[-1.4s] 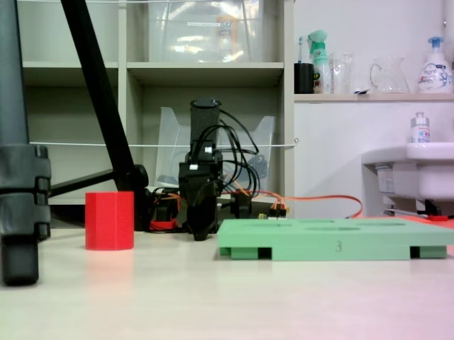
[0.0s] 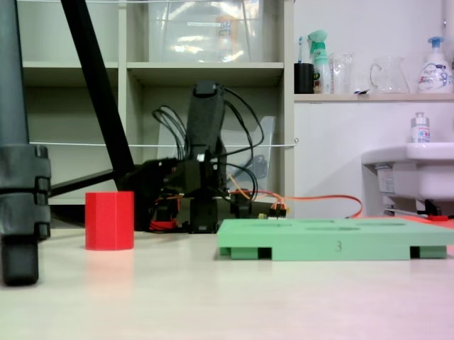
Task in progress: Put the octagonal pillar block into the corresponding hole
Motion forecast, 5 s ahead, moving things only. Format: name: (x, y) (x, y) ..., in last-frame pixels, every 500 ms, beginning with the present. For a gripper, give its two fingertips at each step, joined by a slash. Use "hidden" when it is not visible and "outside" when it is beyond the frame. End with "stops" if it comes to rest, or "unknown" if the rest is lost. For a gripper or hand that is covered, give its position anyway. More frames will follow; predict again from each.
red octagonal pillar block: (109, 220) (109, 220) (108, 220) (108, 220) (161, 180) (217, 163) (279, 182) (319, 194) (327, 195) stops
black robot gripper: (165, 181)/(123, 180) (145, 200)/(109, 197) (127, 214)/(96, 211) (119, 210)/(89, 209) (180, 168)/(132, 172) (232, 152)/(196, 156) (270, 172)/(291, 173) (295, 187)/(351, 185) (302, 193)/(357, 190) (307, 197)/(361, 194) (304, 192)/(358, 190)

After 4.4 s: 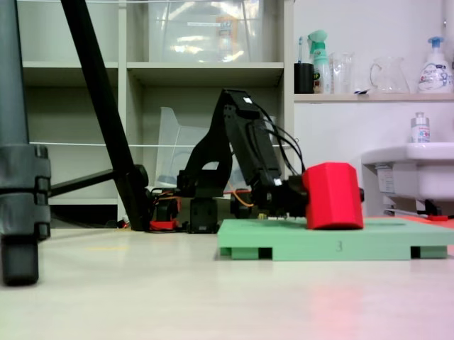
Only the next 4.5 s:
red octagonal pillar block: (333, 196) (330, 197) (326, 198) (328, 206) (331, 214) (333, 222) stops
black robot gripper: (308, 198)/(362, 195) (305, 193)/(359, 191) (302, 187)/(355, 186) (304, 193)/(346, 187) (307, 199)/(337, 187) (309, 205)/(328, 188) (218, 216)/(223, 215) (189, 239)/(194, 239) stops

